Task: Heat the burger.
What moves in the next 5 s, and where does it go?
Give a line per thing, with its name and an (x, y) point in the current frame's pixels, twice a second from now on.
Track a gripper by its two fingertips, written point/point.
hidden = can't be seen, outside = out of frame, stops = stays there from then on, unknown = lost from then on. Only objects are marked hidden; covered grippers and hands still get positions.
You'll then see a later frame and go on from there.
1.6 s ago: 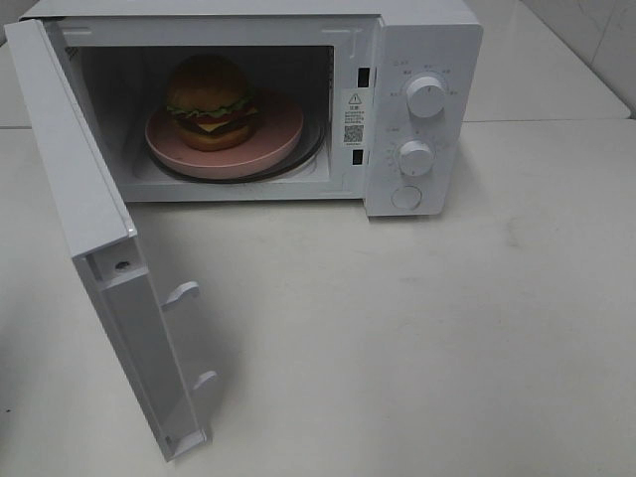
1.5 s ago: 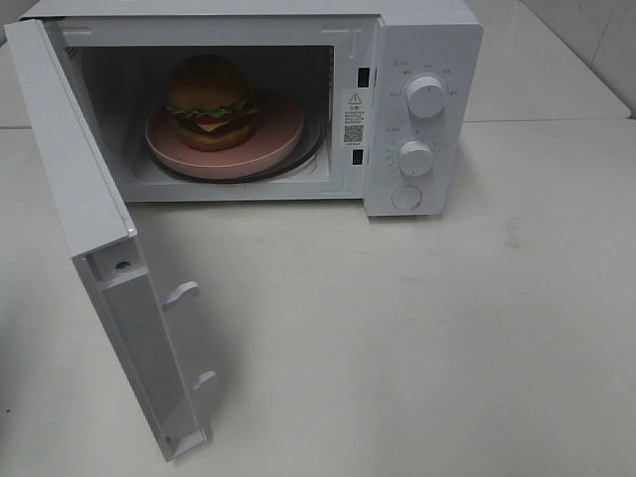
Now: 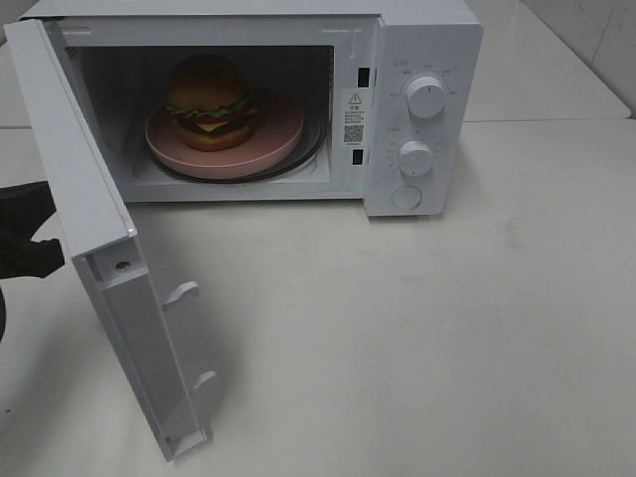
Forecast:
white microwave door: (103, 221) (141, 201) (179, 182) (207, 150) (208, 140) (210, 129) stops
left gripper: (54, 187)/(60, 192) (98, 181)/(105, 186) (143, 176)/(151, 180) (181, 107)/(191, 109) (215, 102)/(225, 104) (249, 97)/(259, 99) (300, 133)/(310, 137) (363, 196)/(374, 202) (314, 246)/(326, 256) (149, 200)/(155, 208) (0, 147)/(0, 154)

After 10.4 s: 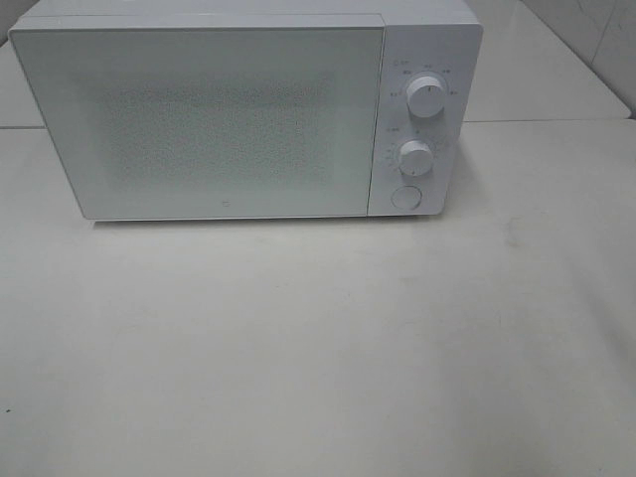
right gripper: outside (580, 111)/(626, 99) (543, 76)/(606, 76) (489, 98)/(566, 98) (455, 123)/(537, 123) (435, 150)/(516, 150) (414, 177)/(495, 177) (402, 171)/(477, 172) (393, 149)/(461, 151) (392, 149)/(456, 150) (394, 154)/(454, 156)

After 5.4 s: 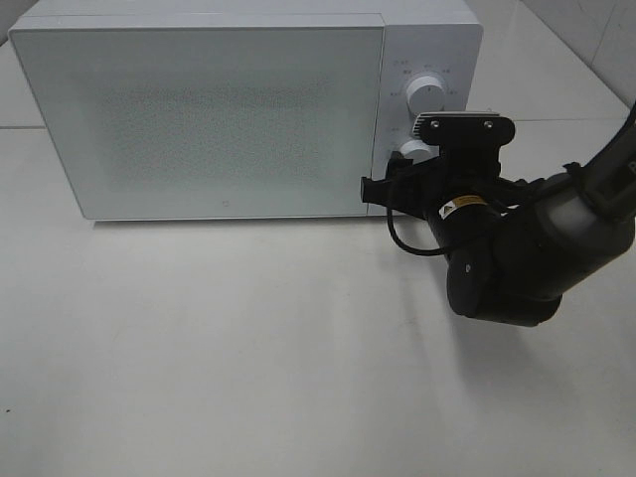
right gripper: (395, 159)/(452, 160) (397, 156)/(443, 158) (399, 153)/(433, 155) (399, 150)/(432, 159) (400, 148)/(431, 163) (404, 145)/(428, 168) (408, 142)/(423, 171) (414, 141)/(417, 174) (420, 141)/(411, 174) stops

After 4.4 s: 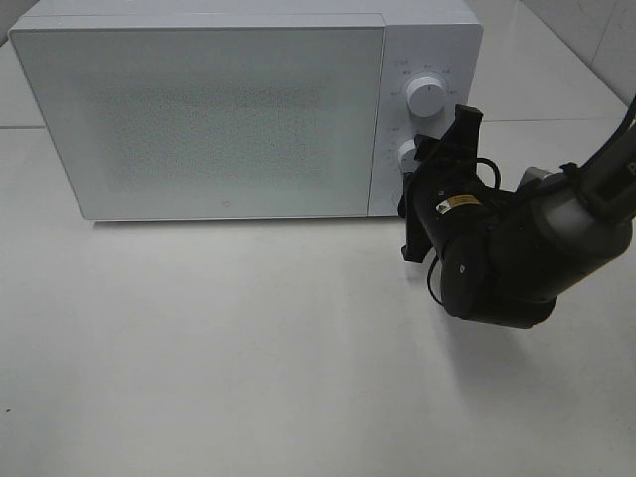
right gripper: (422, 142)/(408, 175) (422, 142)/(407, 176) (426, 135)/(410, 183) (429, 129)/(412, 189) (433, 134)/(425, 202) (423, 165)/(447, 225) (418, 201)/(473, 211) (473, 213)/(538, 180) (574, 202)/(634, 169) outside outside

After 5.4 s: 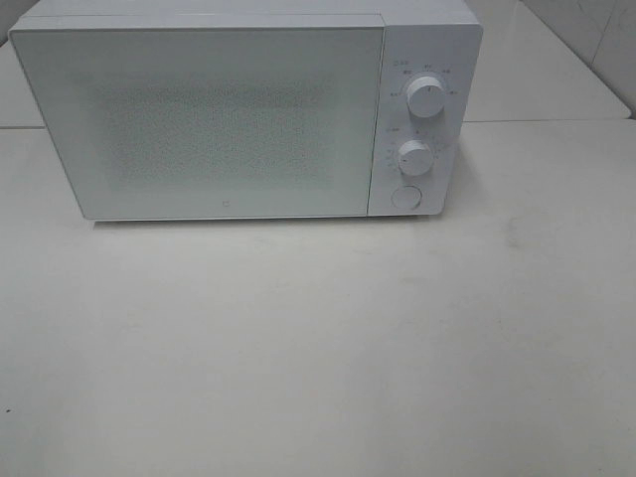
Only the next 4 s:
right gripper: outside outside outside outside outside (599, 129)/(634, 124) (570, 144)/(622, 138) (534, 162)/(604, 156) (512, 173)/(593, 166)

